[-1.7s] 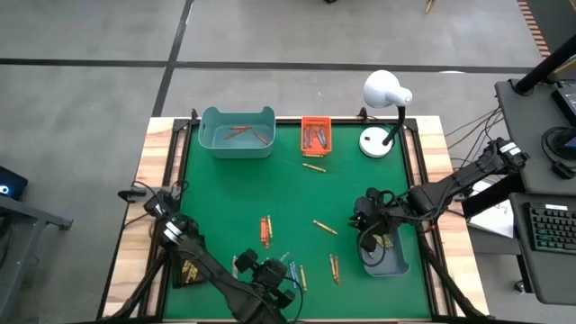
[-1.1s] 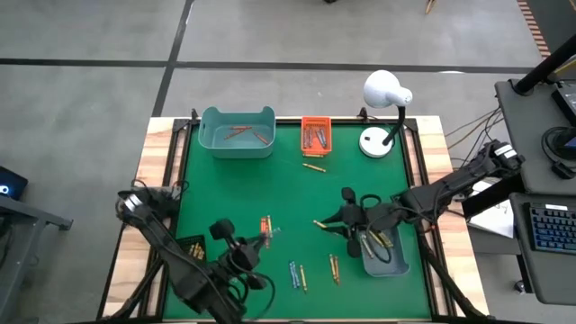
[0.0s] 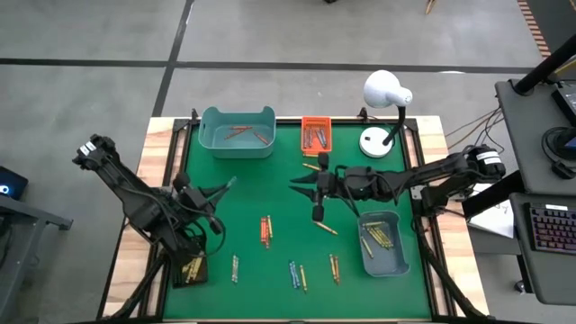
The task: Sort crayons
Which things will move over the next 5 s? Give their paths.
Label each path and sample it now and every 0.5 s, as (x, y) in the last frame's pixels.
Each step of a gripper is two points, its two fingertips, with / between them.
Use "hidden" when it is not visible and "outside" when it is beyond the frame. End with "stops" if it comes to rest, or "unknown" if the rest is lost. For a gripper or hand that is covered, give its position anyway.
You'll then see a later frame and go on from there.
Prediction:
blue crayon: (229, 184) (254, 202) (265, 208) (266, 206) (270, 195) (274, 184) hidden hidden hidden hidden hidden
robot's left gripper: (228, 186)/(228, 186) (258, 207)/(258, 207) (261, 206)/(261, 206) (269, 203)/(269, 203) (268, 202)/(270, 205) (250, 177)/(257, 183) (250, 177)/(256, 183) (250, 177)/(256, 182) (252, 176)/(257, 180) (273, 201)/(277, 207) (254, 197)/(258, 203)
robot's right gripper: (290, 186)/(290, 183) (288, 199)/(287, 195) (284, 204)/(283, 194) (267, 209)/(265, 196) (266, 201)/(266, 200) (289, 151)/(289, 151) (316, 128)/(317, 128) (312, 131)/(318, 127) (306, 151)/(310, 144) (314, 196)/(317, 188) (324, 222)/(328, 214)

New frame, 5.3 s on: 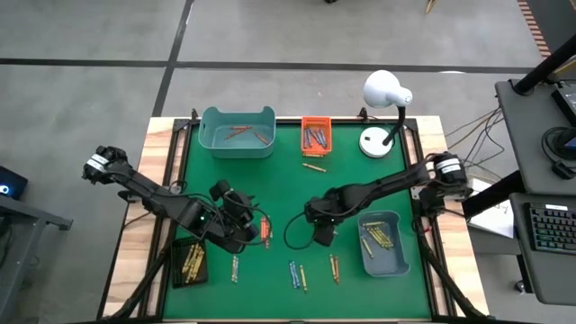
yellow-orange crayon: (325, 227) (326, 226) (327, 224) (300, 211) (283, 203) (281, 204) (278, 206) (274, 208) hidden hidden hidden
robot's left gripper: (255, 196)/(259, 201) (258, 195)/(262, 201) (273, 225)/(274, 231) (274, 215)/(275, 221) (270, 197)/(274, 209) (279, 198)/(282, 208) (283, 201)/(283, 202) (276, 214)/(276, 214) (212, 236)/(212, 236) (190, 248)/(191, 248) (194, 241)/(199, 243)
robot's right gripper: (322, 227)/(325, 219) (322, 227)/(325, 220) (320, 223)/(321, 223) (289, 206)/(289, 206) (278, 204)/(278, 203) (278, 206)/(278, 206) (278, 206)/(278, 205) (280, 207)/(280, 197) (282, 203)/(282, 191) (282, 201)/(282, 190) (285, 188)/(287, 178)

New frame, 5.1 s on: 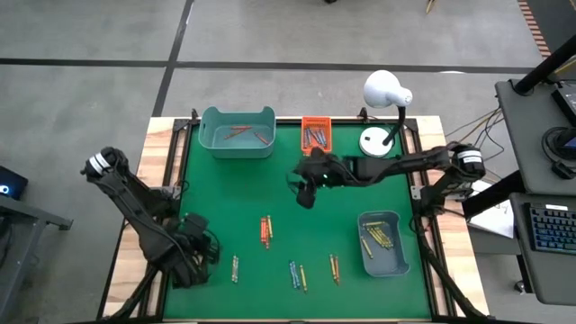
robot's left gripper: (204, 235)/(208, 238) (221, 213)/(223, 215) (195, 242)/(197, 244) (171, 241)/(175, 244) (171, 241)/(171, 241) (171, 240)/(172, 240) (175, 244)/(175, 244) (173, 242)/(173, 242) (168, 239)/(168, 239) stops
robot's right gripper: (289, 183)/(292, 174) (320, 166)/(324, 161) (320, 167)/(325, 161) (318, 166)/(322, 160) (317, 167)/(321, 161) stops

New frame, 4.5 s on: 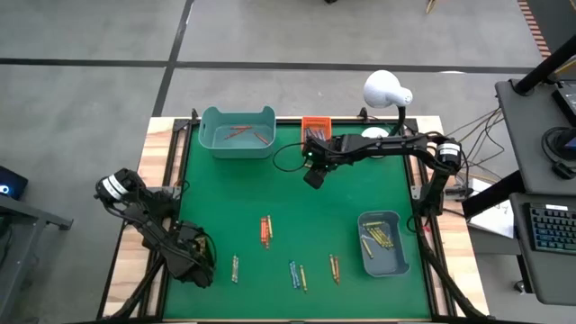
robot's left gripper: (171, 241)/(171, 241) (168, 241)/(168, 241) (194, 260)/(194, 260) (196, 279)/(196, 279) (182, 285)/(182, 285) (192, 277)/(192, 277) (189, 279)/(189, 279) (179, 284)/(179, 284) (192, 270)/(192, 270) (224, 228)/(224, 228) (230, 208)/(230, 208)

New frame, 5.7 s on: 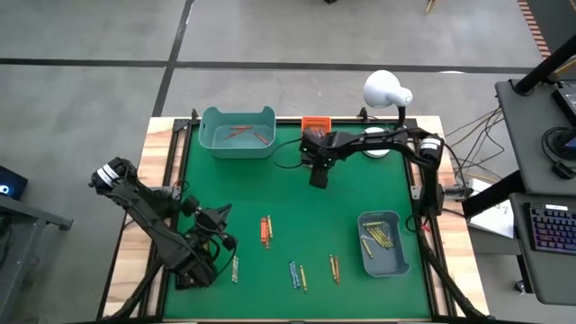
yellow-orange crayon: hidden hidden (310, 181) (295, 195) (284, 207) (274, 211) (271, 211) (271, 208) (262, 212) (250, 221) hidden
robot's left gripper: (231, 204)/(231, 204) (234, 203)/(234, 203) (247, 216)/(247, 216) (250, 206)/(250, 206) (257, 207)/(257, 207) (258, 208)/(259, 214) (270, 203)/(272, 214) (273, 203)/(275, 208) (269, 212)/(269, 212) (214, 237)/(214, 238) (192, 259)/(193, 260)
robot's right gripper: (316, 171)/(317, 165) (316, 172)/(316, 168) (313, 183)/(313, 183) (295, 200)/(295, 200) (284, 208)/(284, 208) (273, 213)/(273, 213) (271, 212)/(271, 212) (270, 208)/(270, 208) (276, 209)/(274, 201) (279, 208)/(277, 197) (279, 208)/(277, 197)

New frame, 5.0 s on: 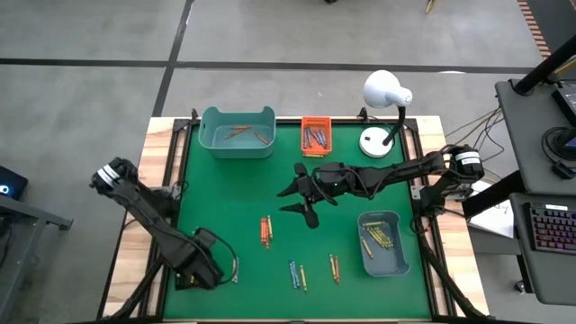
robot's left gripper: (192, 259)/(193, 260) (188, 254)/(191, 257) (216, 234)/(218, 237) (243, 216)/(245, 219) (245, 201)/(246, 203) (242, 183)/(243, 185) (232, 174)/(234, 177) (227, 162)/(229, 164) stops
robot's right gripper: (279, 208)/(277, 197) (280, 207)/(279, 196) (293, 196)/(294, 187) (317, 205)/(319, 197) (335, 227)/(336, 221) (335, 254)/(338, 250) (339, 269)/(342, 266) (345, 266)/(348, 263) (341, 269)/(341, 265) (336, 266)/(332, 260) (339, 267)/(333, 261)

